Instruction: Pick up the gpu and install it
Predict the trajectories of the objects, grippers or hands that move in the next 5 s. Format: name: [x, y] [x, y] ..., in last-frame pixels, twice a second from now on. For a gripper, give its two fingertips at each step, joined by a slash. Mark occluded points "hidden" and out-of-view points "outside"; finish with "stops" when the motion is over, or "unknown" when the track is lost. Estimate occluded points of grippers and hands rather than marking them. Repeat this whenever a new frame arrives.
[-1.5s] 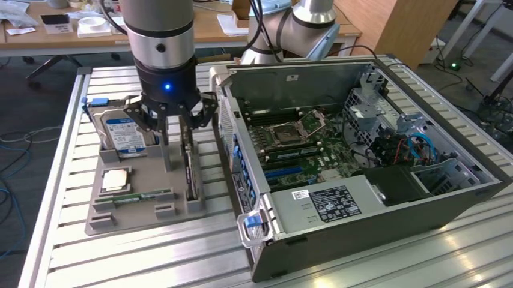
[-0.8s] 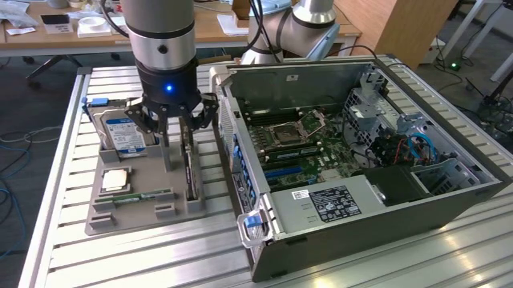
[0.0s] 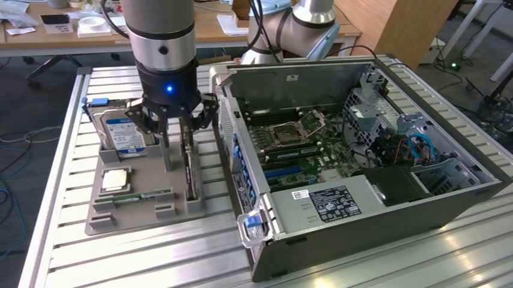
gripper: [190, 142]/[168, 144] [190, 142]/[168, 145] [190, 143]/[169, 145] [190, 144]/[169, 146] [191, 144]/[169, 146] [191, 145]/[170, 148] [193, 147]/[172, 150] stops

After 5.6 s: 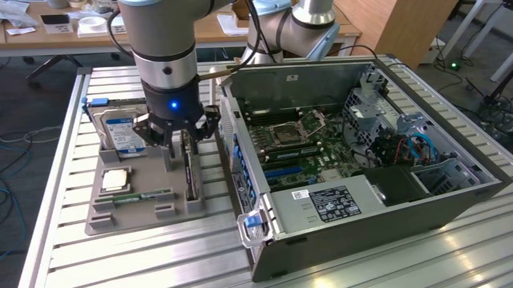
gripper: [194, 152]/[174, 155] [195, 152]/[174, 155] [195, 153]/[174, 156] [195, 154]/[174, 157] [196, 155]/[175, 158] [197, 156]/[176, 159] [197, 157]/[177, 160] [198, 161]/[178, 164] stops

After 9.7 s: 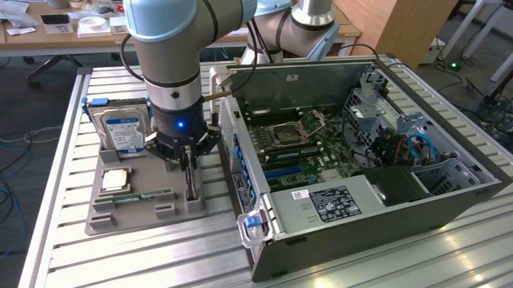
slim graphics card: [189, 169] [189, 169] [189, 169] [189, 169] [189, 169] [189, 169] [189, 168] [189, 167] [189, 164] [188, 161] [187, 156]
gripper: [195, 166]/[183, 168] [193, 166]/[185, 167] [193, 166]/[185, 167] [193, 166]/[185, 167] [193, 166]/[185, 167] [193, 166]/[185, 167] [193, 166]/[185, 167] [193, 163]/[184, 164] [192, 160]/[184, 161] [192, 156]/[183, 157] [191, 150]/[183, 152]

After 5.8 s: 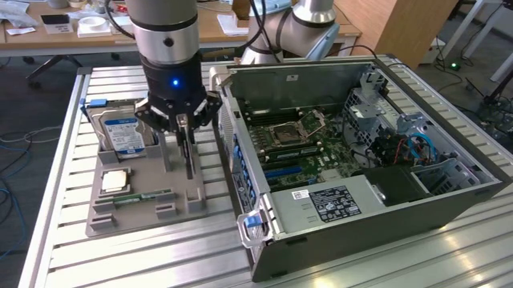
slim graphics card: [186, 147] [186, 142] [185, 137] [185, 132] [184, 127] [184, 123] [183, 119] [183, 114] [183, 110] [182, 106] [181, 102]
gripper: [190, 141]/[181, 143] [190, 136]/[181, 138] [189, 132]/[180, 133] [189, 127]/[179, 129] [188, 123]/[179, 124] [188, 119]/[178, 120] [188, 116]/[178, 117] [187, 112]/[177, 113] [187, 108]/[176, 109] [186, 104]/[176, 105] [186, 100]/[175, 101]

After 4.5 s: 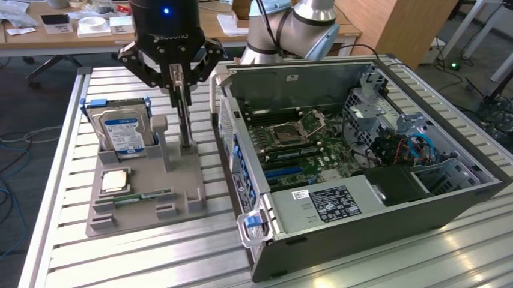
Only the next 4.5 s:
slim graphics card: [182, 106] [181, 102] [181, 99] [181, 98] [181, 98] [181, 96] [181, 94] [181, 92] stops
gripper: [186, 104]/[176, 105] [186, 100]/[175, 101] [186, 97]/[175, 98] [186, 97]/[175, 98] [186, 97]/[175, 98] [186, 96]/[175, 97] [186, 94]/[175, 95] [186, 91]/[175, 92] stops

